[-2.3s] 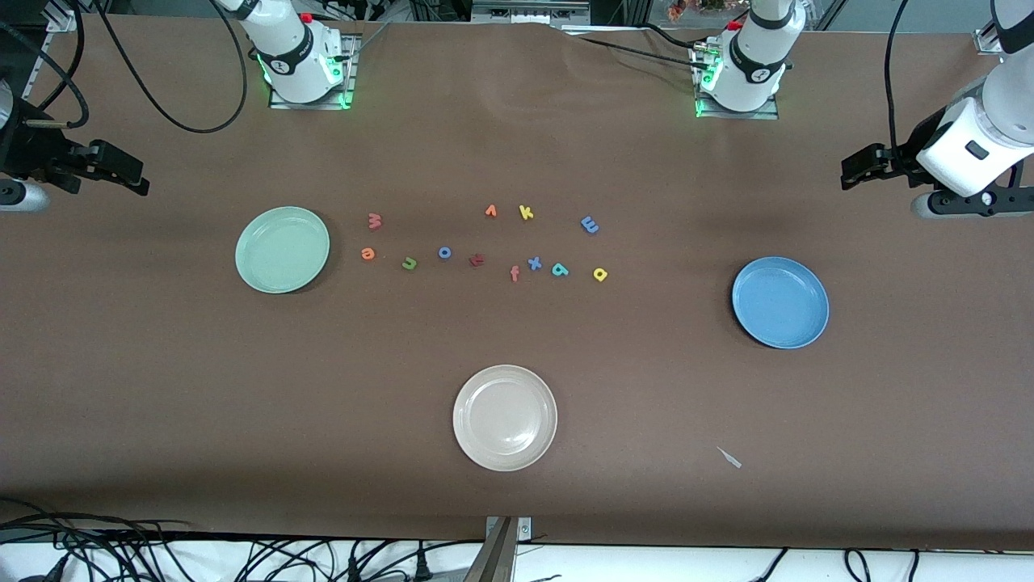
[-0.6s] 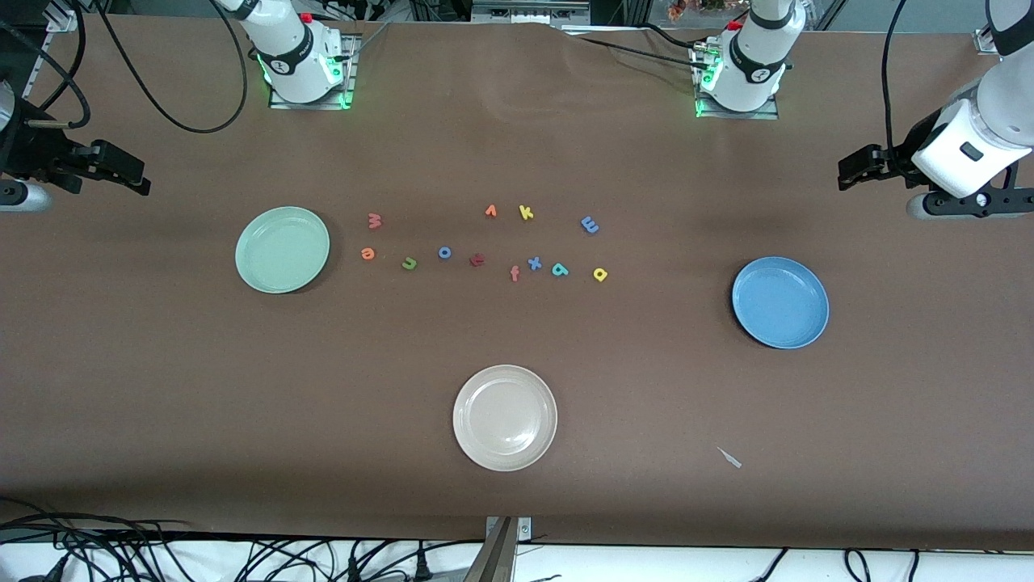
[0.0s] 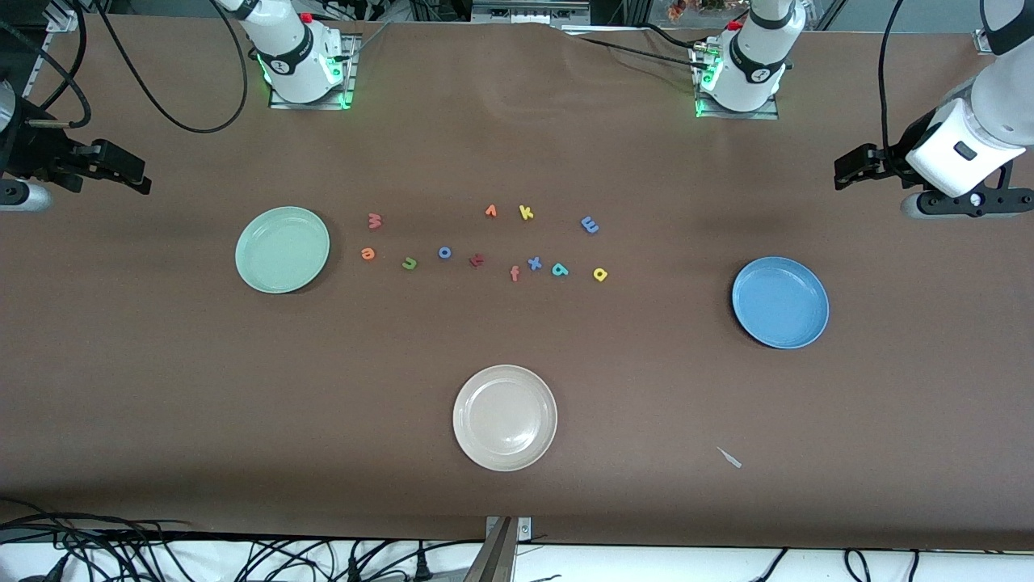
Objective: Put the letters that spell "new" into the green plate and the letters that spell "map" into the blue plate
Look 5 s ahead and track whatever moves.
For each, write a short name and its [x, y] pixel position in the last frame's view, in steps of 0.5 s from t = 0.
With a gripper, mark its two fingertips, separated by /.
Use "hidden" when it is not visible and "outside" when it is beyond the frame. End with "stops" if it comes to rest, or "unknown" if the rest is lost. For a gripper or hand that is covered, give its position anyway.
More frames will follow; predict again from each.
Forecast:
robot's left gripper: [838, 183]/[900, 182] [838, 183]/[900, 182] [837, 185]/[898, 184] [837, 186]/[898, 184] [837, 186]/[898, 184] [837, 186]/[898, 184] [836, 186]/[897, 184] [731, 199]/[788, 190] [625, 200]/[671, 182] [575, 196]/[611, 176] [572, 205]/[607, 187]
robot's right gripper: [83, 187]/[146, 188] [83, 186]/[146, 188] [83, 187]/[146, 188] [84, 188]/[147, 189] [84, 189]/[146, 191] [87, 194]/[146, 197] [113, 210]/[169, 214] [199, 227]/[244, 243] [286, 208]/[326, 217] [315, 204]/[353, 205] [334, 213]/[368, 211]

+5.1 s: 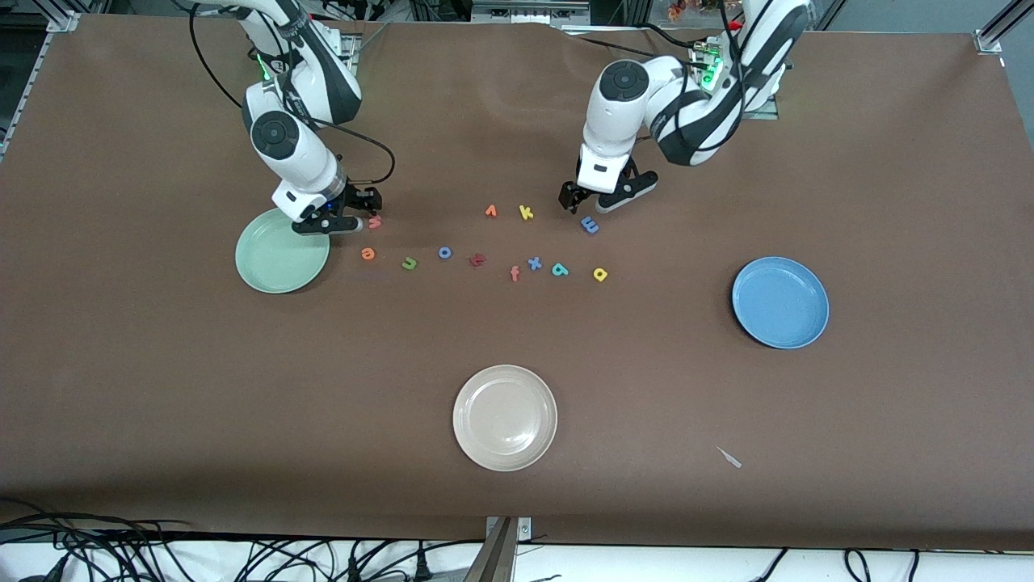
red letter w: [375, 220] [375, 220] [375, 220] [371, 220] [308, 216] [300, 228] [300, 230] hidden hidden hidden hidden
blue letter m: [590, 225] [590, 225] [590, 225] [590, 225] [590, 225] hidden hidden hidden hidden [763, 302] [763, 302]
robot's left gripper: [573, 210]/[607, 192] [571, 225]/[603, 205] [570, 224]/[600, 204] [575, 227]/[597, 213] [579, 226]/[589, 219] [590, 232]/[599, 225] [629, 246]/[640, 242] [703, 270]/[716, 270] [765, 284]/[777, 287] [764, 285]/[789, 296] [710, 284]/[753, 294]
robot's right gripper: [340, 215]/[373, 213] [352, 223]/[383, 220] [359, 221]/[381, 220] [361, 218]/[373, 217] [302, 211]/[314, 212] [286, 221]/[300, 222] [279, 233]/[311, 238] [339, 241]/[362, 255] [355, 242]/[375, 260] [360, 246]/[377, 261] [364, 250]/[373, 257]

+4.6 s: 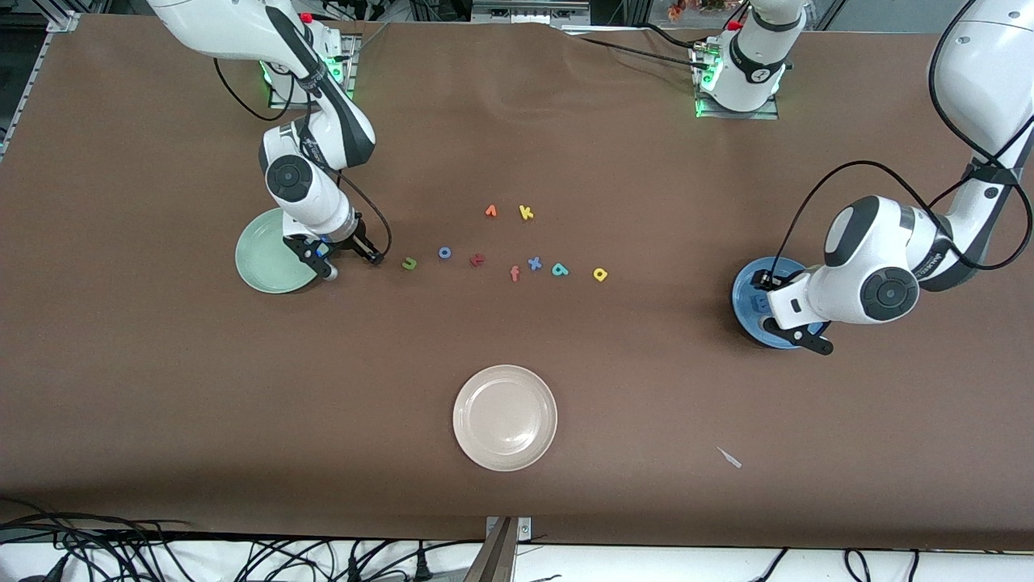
robot's left gripper: [759, 284]/[789, 296] [700, 283]/[743, 292] [637, 272]/[679, 273] [591, 261]/[632, 256] [585, 272]/[622, 266] [586, 276]/[617, 270] [590, 277]/[611, 273] [591, 278]/[604, 275] [596, 283]/[609, 280] [655, 290]/[669, 289] [719, 289]/[733, 292]
robot's right gripper: [360, 246]/[377, 261] [361, 247]/[370, 254] [288, 227]/[299, 234] [267, 232]/[278, 238] [264, 230]/[299, 247] [339, 229]/[370, 255] [379, 245]/[408, 267] [396, 256]/[420, 271] [406, 263]/[415, 269] [359, 243]/[369, 249] [294, 241]/[307, 248]

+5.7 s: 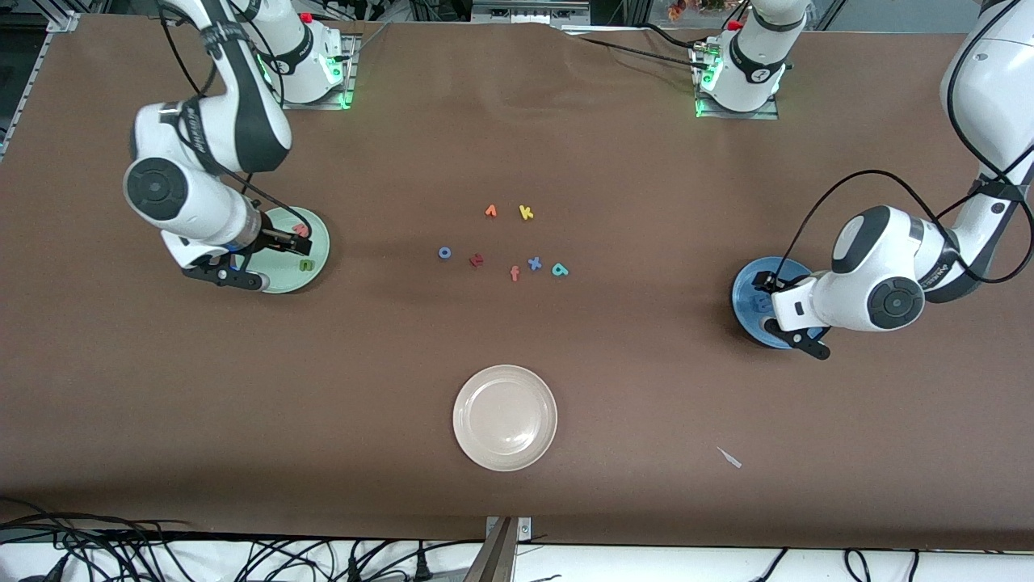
robot's left gripper: [760, 285]/[791, 301] [678, 278]/[720, 285] [600, 272]/[641, 265] [560, 271]/[594, 250] [545, 273]/[573, 247] [549, 278]/[570, 254] [551, 277]/[564, 262] [554, 274]/[561, 266] [578, 281]/[587, 273] [643, 290]/[656, 285] [727, 292]/[741, 294]
robot's right gripper: [256, 240]/[302, 250] [201, 246]/[257, 251] [52, 208]/[113, 216] [66, 185]/[127, 189] stops

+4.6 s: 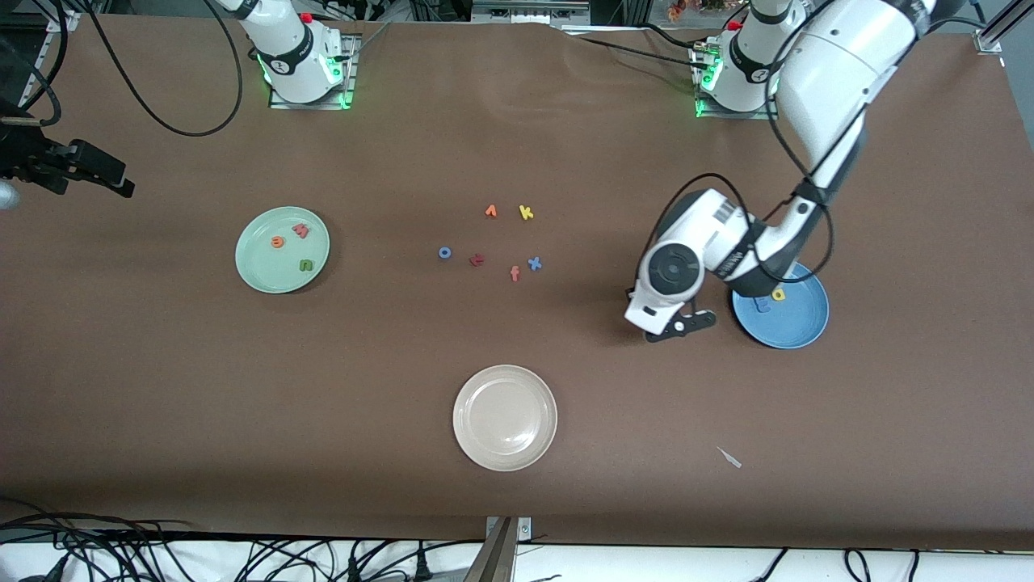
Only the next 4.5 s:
robot's left gripper: [655, 291]/[668, 287] [737, 293]/[750, 294] [769, 291]/[784, 296] [773, 287]/[816, 301] [785, 285]/[830, 299] [796, 282]/[844, 293] [823, 271]/[879, 272] [869, 231]/[931, 225] [881, 208]/[947, 202] [871, 210]/[935, 209]

